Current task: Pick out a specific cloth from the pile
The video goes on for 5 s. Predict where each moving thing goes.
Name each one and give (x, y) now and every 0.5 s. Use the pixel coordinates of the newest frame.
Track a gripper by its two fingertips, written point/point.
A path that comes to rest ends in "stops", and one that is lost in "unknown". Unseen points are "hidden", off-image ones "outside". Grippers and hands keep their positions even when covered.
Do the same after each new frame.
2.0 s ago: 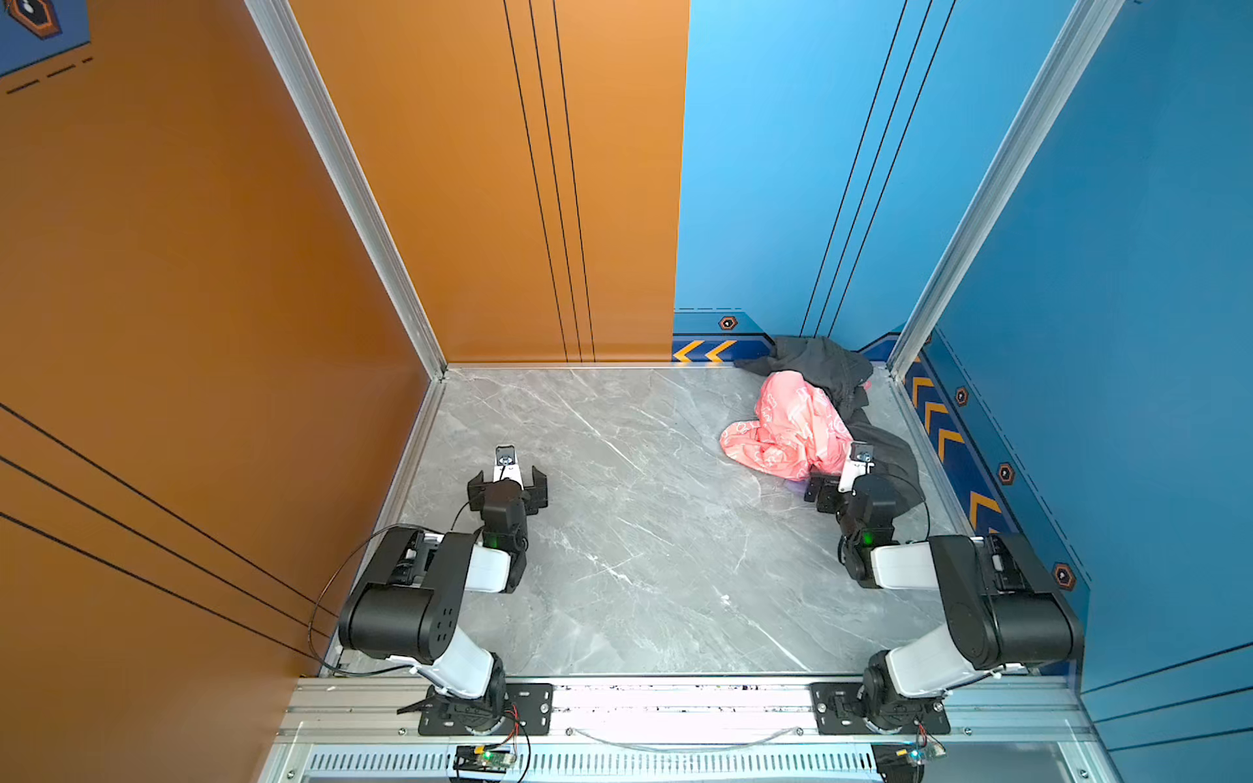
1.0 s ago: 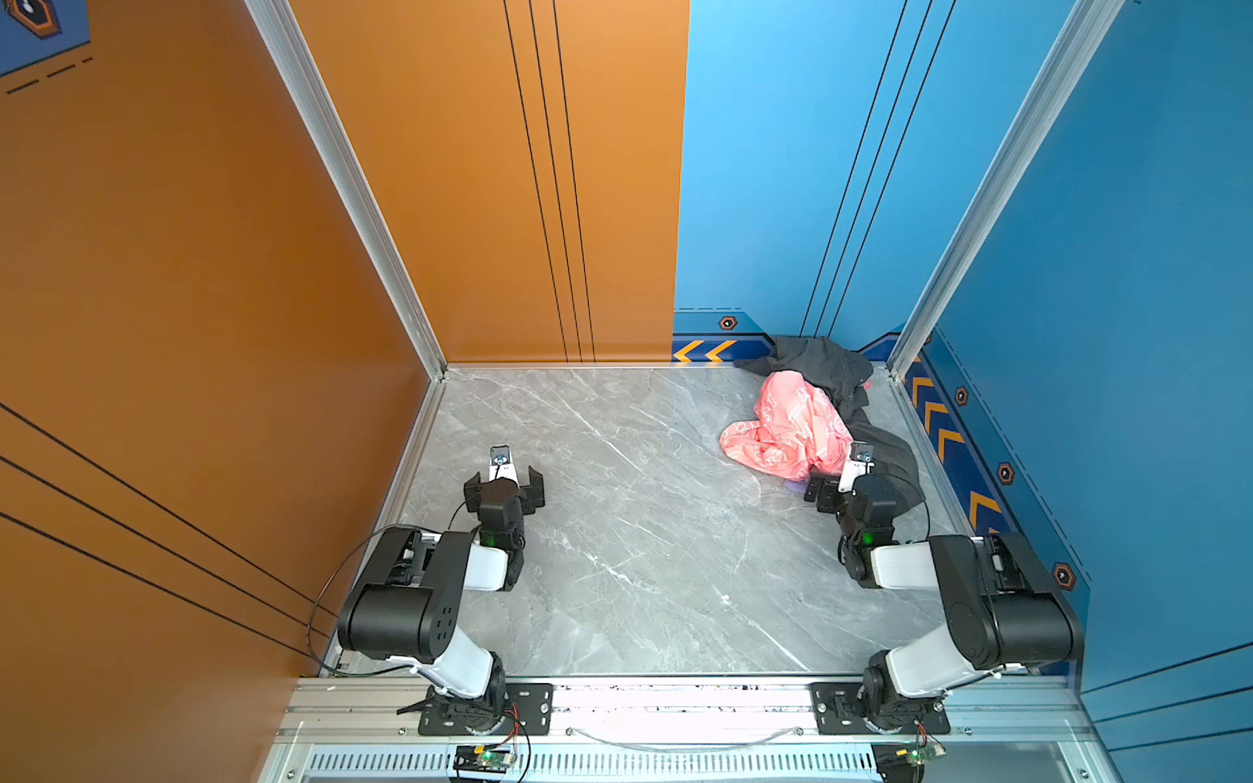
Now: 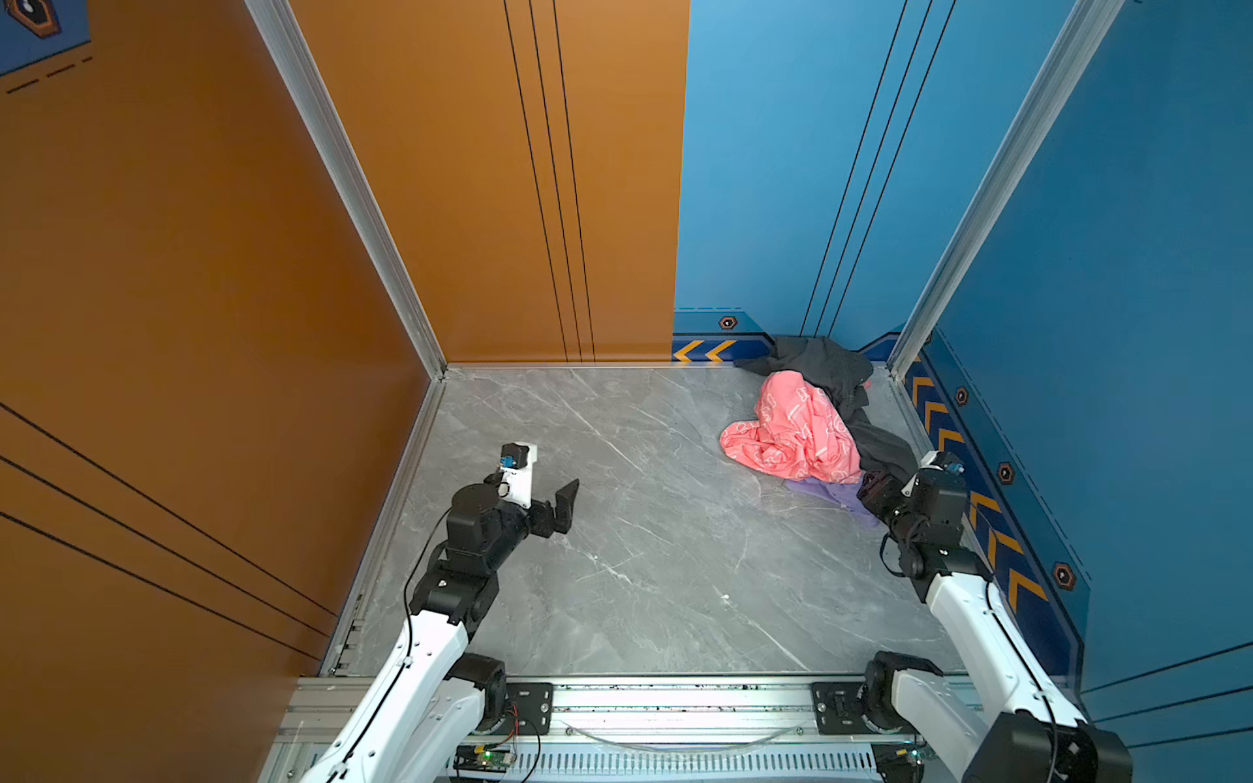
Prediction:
purple cloth: (824, 480) (824, 480) (824, 480) (840, 475) (859, 456) (881, 432) (892, 407) (861, 379) (755, 367) (650, 411) (638, 466)
left gripper: (525, 480)/(578, 480) (566, 493)/(607, 505) (562, 492)/(604, 502) (562, 491)/(603, 501) (562, 491)/(603, 502) (562, 491)/(603, 503) (562, 491)/(603, 503) (561, 491)/(603, 503) (560, 491)/(601, 503) (556, 491)/(598, 501) (570, 483)/(607, 492)
right gripper: (865, 478)/(897, 476) (850, 491)/(875, 482) (857, 495)/(870, 487) (874, 467)/(881, 461) (892, 415)/(900, 409) (915, 373)/(923, 367) (927, 317)/(937, 312) (877, 252)/(886, 248) (746, 235)/(754, 233) (665, 318)/(671, 316) (693, 393)/(718, 387)

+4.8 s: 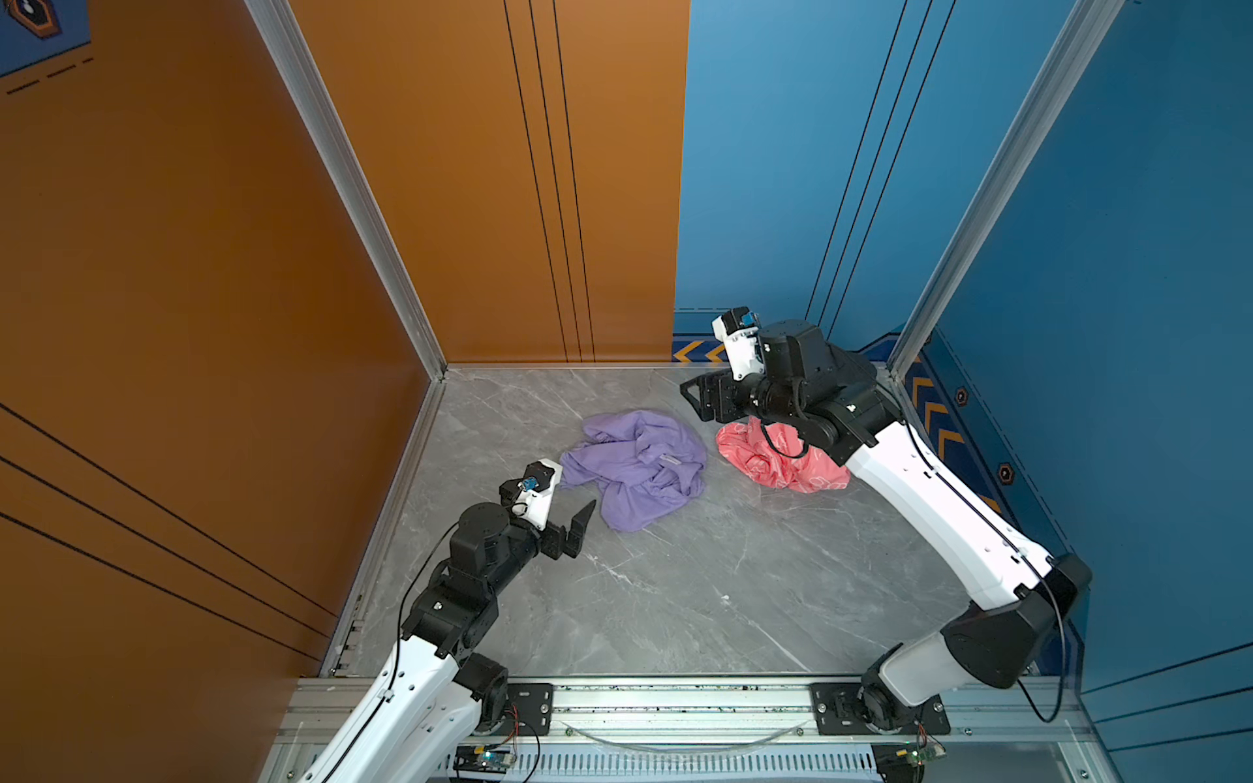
purple cloth: (638, 466) (638, 466) (638, 466) (638, 466) (636, 459) (614, 411) (551, 376) (529, 409) (537, 435) (536, 446) (535, 449)
left gripper: (554, 491)/(595, 499) (603, 466)/(630, 478) (627, 442)/(644, 457) (644, 440)/(653, 451) (633, 408)/(640, 417) (601, 316)/(607, 325) (528, 259)/(535, 269) (537, 302)/(543, 312) (529, 380)/(535, 390) (512, 464)/(522, 474) (490, 470)/(506, 481)
right gripper: (679, 386)/(701, 380) (720, 407)/(752, 401) (736, 411)/(770, 407) (749, 413)/(785, 408) (754, 410)/(791, 407) (756, 401)/(794, 400) (756, 391)/(795, 392) (757, 389)/(797, 391) (763, 395)/(802, 397) (767, 400)/(806, 401) (777, 404)/(817, 406)

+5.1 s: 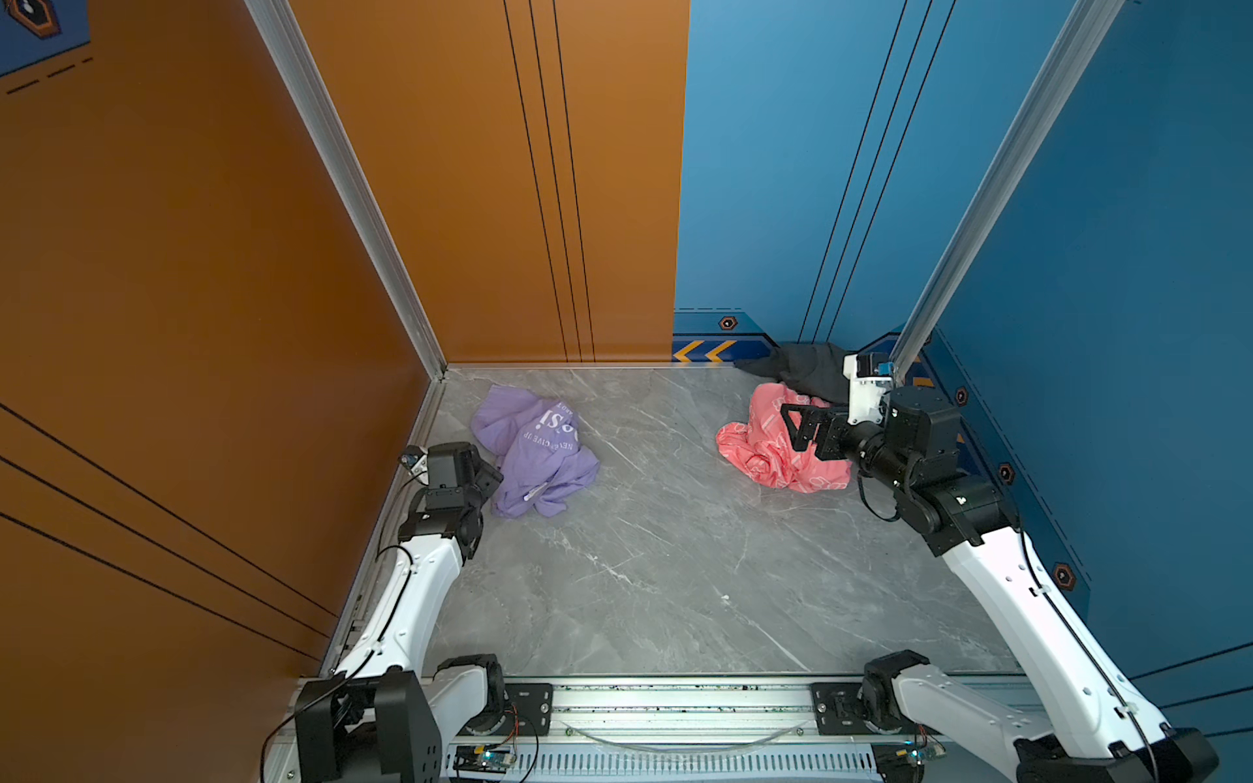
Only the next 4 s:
left gripper: (484, 464)/(501, 476) (527, 390)/(552, 415) (558, 406)/(578, 430) (547, 409)/(577, 420) (517, 405)/(562, 399) (486, 459)/(542, 455) (479, 471)/(536, 467) stops
right gripper: (781, 405)/(820, 407) (781, 405)/(820, 407) (783, 405)/(822, 407) (786, 414)/(827, 416) (791, 429)/(834, 431) (832, 478)/(878, 483) (827, 491)/(876, 494) (812, 481)/(865, 480) (809, 470)/(861, 468)

